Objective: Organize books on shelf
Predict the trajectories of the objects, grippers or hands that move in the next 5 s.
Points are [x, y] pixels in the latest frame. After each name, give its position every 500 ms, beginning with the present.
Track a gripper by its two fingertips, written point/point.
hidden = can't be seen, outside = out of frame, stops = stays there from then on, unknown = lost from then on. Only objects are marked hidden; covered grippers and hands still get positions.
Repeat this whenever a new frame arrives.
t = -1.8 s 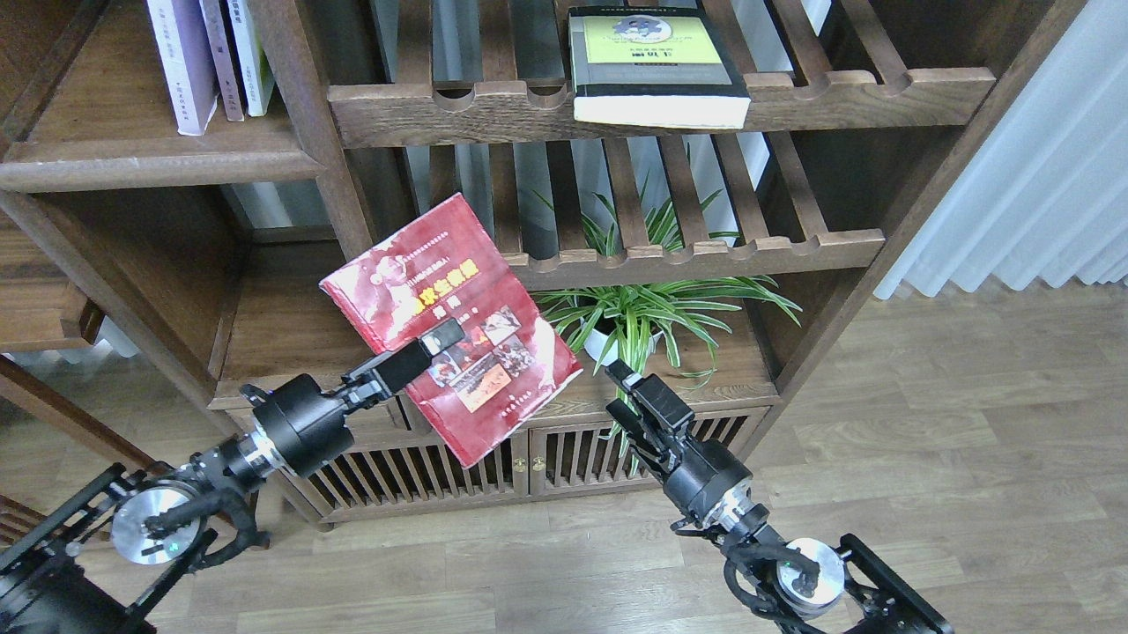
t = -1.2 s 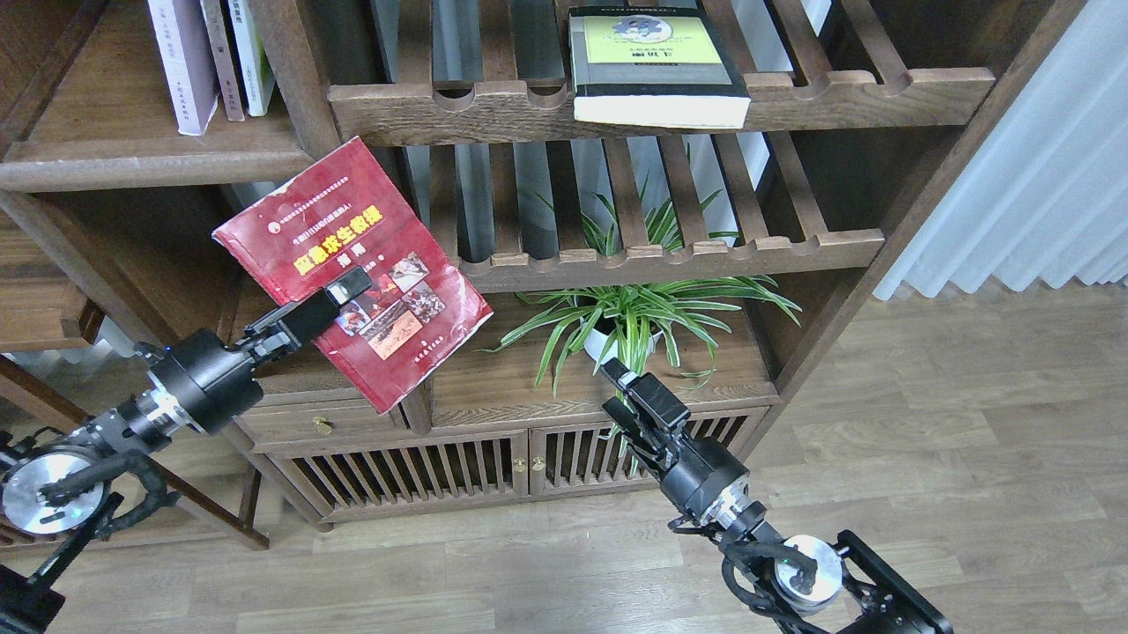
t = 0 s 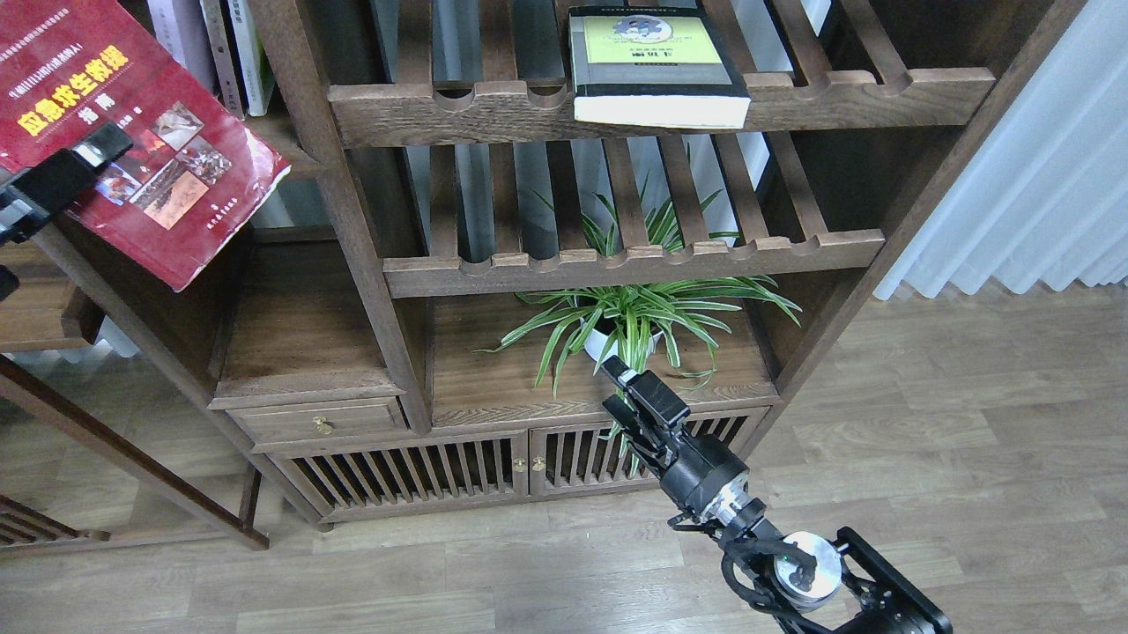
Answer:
red book: [120, 134] [23, 90] [14, 41] [44, 35] [67, 29] [105, 35] [132, 35] [127, 35] [132, 31] [139, 39] [136, 48]
pale lavender book: [181, 53] [181, 53] [181, 53] [181, 53] [186, 53] [192, 53] [206, 53] stops
robot's left gripper: [130, 128]/[134, 133] outside outside outside outside outside outside outside outside outside outside
robot's right gripper: [634, 362]/[582, 400] [621, 366]/[570, 407] [604, 368]/[554, 412] [604, 367]/[554, 411] [601, 365]/[551, 410] [600, 365]/[550, 410] [600, 364]/[550, 410] [594, 369]/[544, 416] stops

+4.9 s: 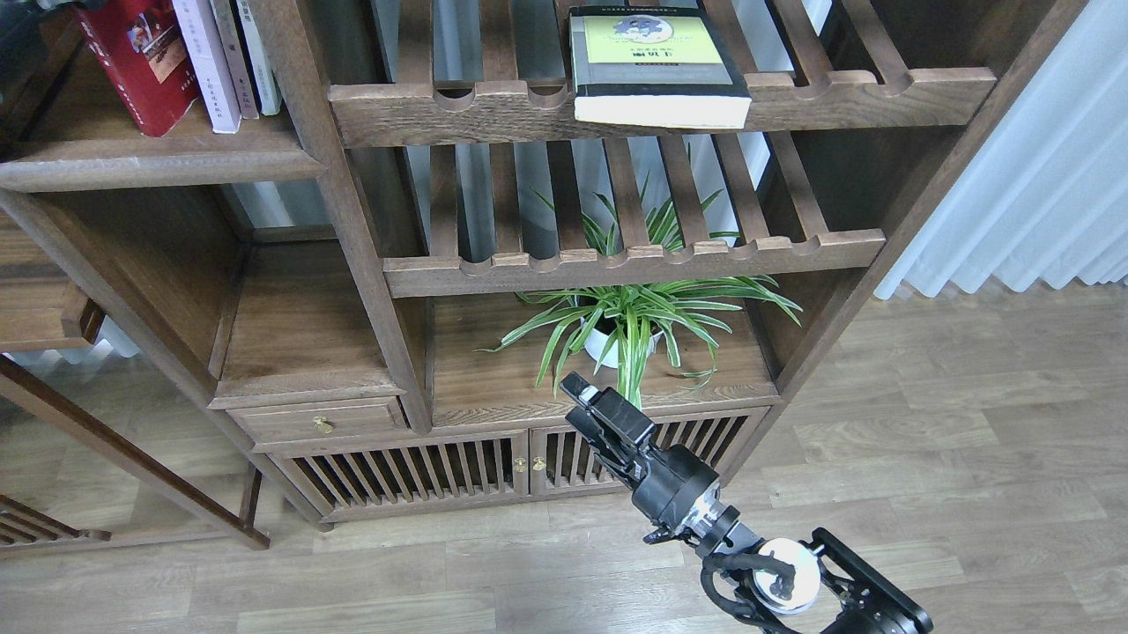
robot's left gripper: outside outside outside outside outside outside outside [219, 63]/[310, 118] [294, 262]/[361, 308] [316, 316]/[390, 365] [340, 325]/[413, 373]
robot's right gripper: [594, 372]/[544, 418] [594, 372]/[544, 419] [593, 373]/[543, 420] [594, 373]/[544, 420] [594, 373]/[544, 420] [594, 369]/[543, 416] [593, 369]/[543, 417] [596, 367]/[545, 414] [615, 322]/[556, 368] [697, 226]/[625, 260] [764, 101]/[684, 126]

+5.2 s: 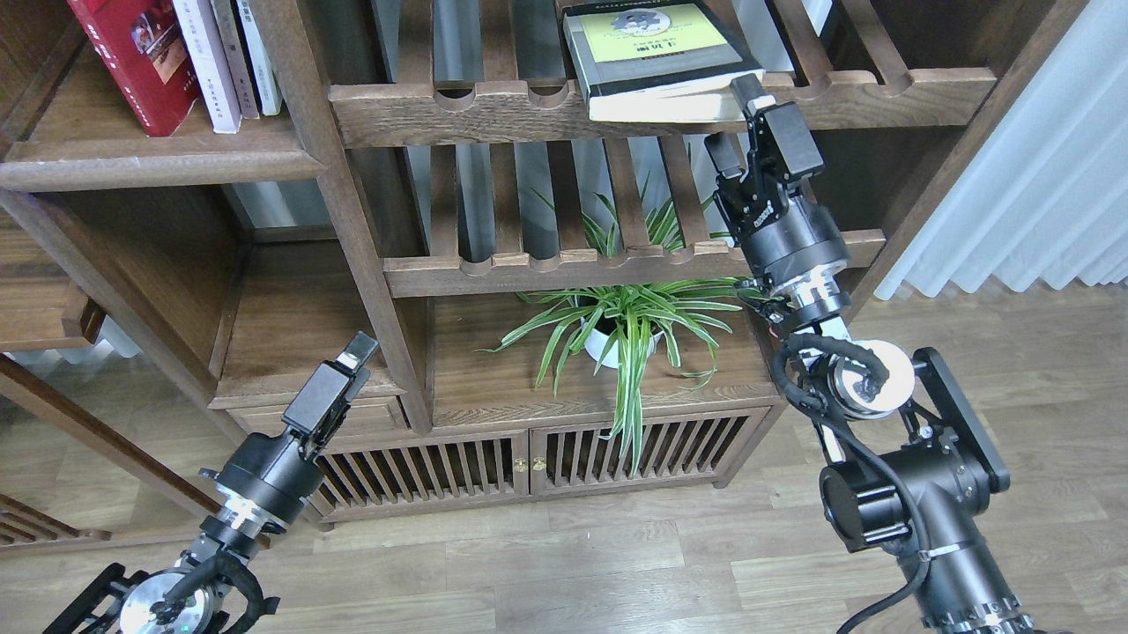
thick black and green book: [657, 56] [654, 58] [650, 58] [650, 56] [656, 54] [655, 94] [599, 201] [574, 263] [548, 310] [490, 371] [483, 377]
robot's left gripper: [340, 327]/[413, 375] [339, 328]/[411, 375] [340, 327]/[411, 373] [334, 325]/[407, 371] [342, 328]/[415, 372] [357, 328]/[431, 366] [368, 318]/[442, 358] [363, 317]/[436, 360] [344, 309]/[410, 354] [381, 336]/[446, 384] [390, 355]/[452, 401]
robot's right gripper: [767, 95]/[683, 121] [743, 94]/[660, 124] [734, 73]/[653, 103] [704, 70]/[669, 82] [700, 69]/[696, 70] [688, 164]/[684, 166] [618, 295]/[614, 298] [598, 324]/[594, 327] [572, 366]/[568, 369] [533, 399]/[529, 403] [522, 405]/[518, 408]

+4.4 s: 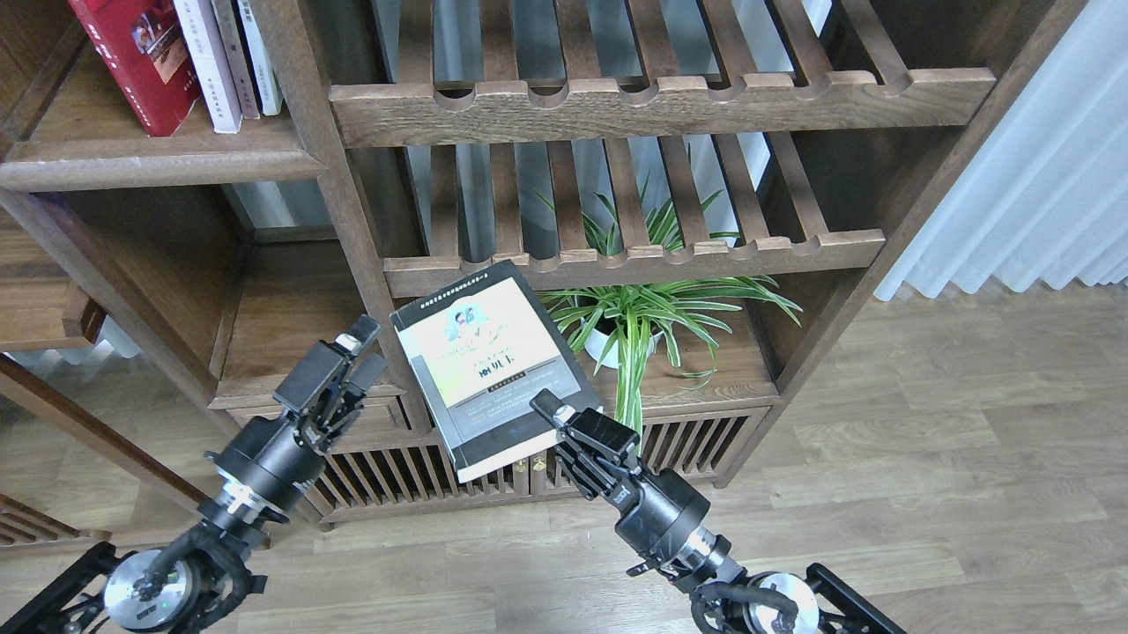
thick black and green book: [492, 370] [484, 376] [470, 389] [458, 401] [451, 409] [451, 408] [450, 407] [449, 407] [450, 404] [451, 382] [425, 347]
robot's left gripper: [366, 324]/[432, 371] [395, 356]/[458, 403] [401, 367]/[457, 415] [416, 375]/[464, 419] [437, 384]/[461, 405] [450, 393]/[456, 398] [448, 394]/[455, 400] [447, 395]/[453, 402] [447, 389]/[453, 395] [451, 357]/[455, 361] [448, 338]/[450, 341]
robot's right gripper: [534, 398]/[531, 401] [529, 397]/[526, 400] [500, 429]/[496, 432] [495, 432]/[492, 436] [495, 430]/[492, 434] [494, 430]/[491, 434] [502, 422]/[485, 442] [514, 411]/[480, 450] [574, 363]/[515, 420] [586, 356]/[527, 409] [588, 363]/[532, 413]

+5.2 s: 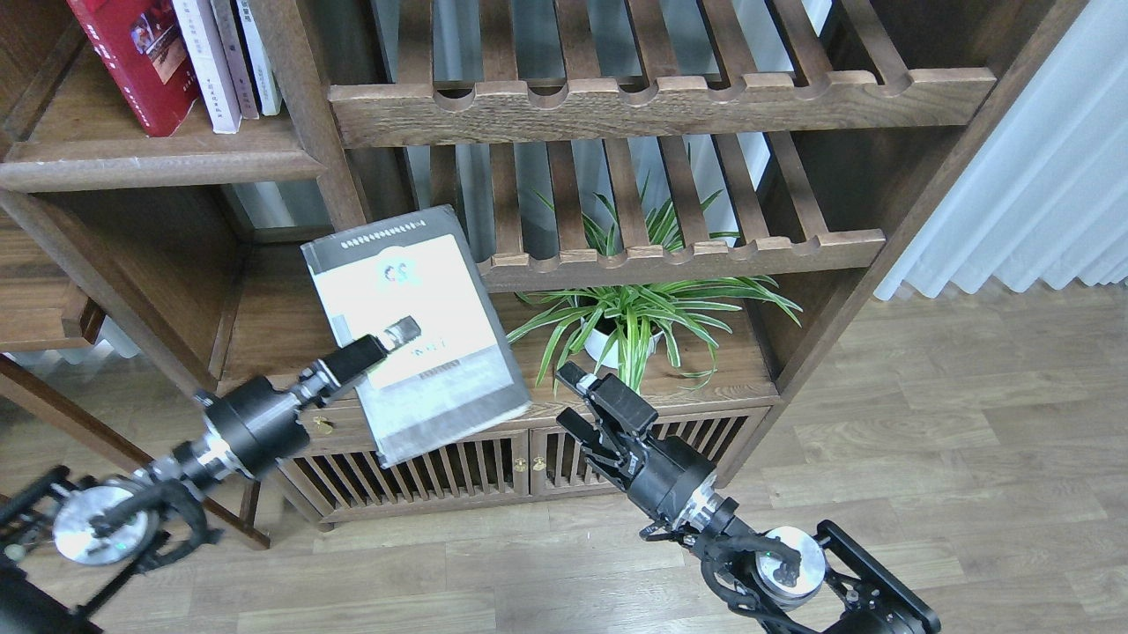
red book: [136, 49] [136, 49] [136, 49] hidden [113, 74] [110, 77] stops
thick black and green book: [414, 333] [299, 248] [182, 162] [93, 72] [48, 32] [47, 30] [48, 29] [58, 28] [75, 20] [93, 11] [110, 12]
pale lavender book: [206, 53] [206, 53] [205, 53] [193, 53] [171, 57] stops
robot's left gripper: [411, 318]/[412, 320] [291, 229]/[292, 231] [145, 110]/[147, 112] outside outside outside outside outside outside outside outside

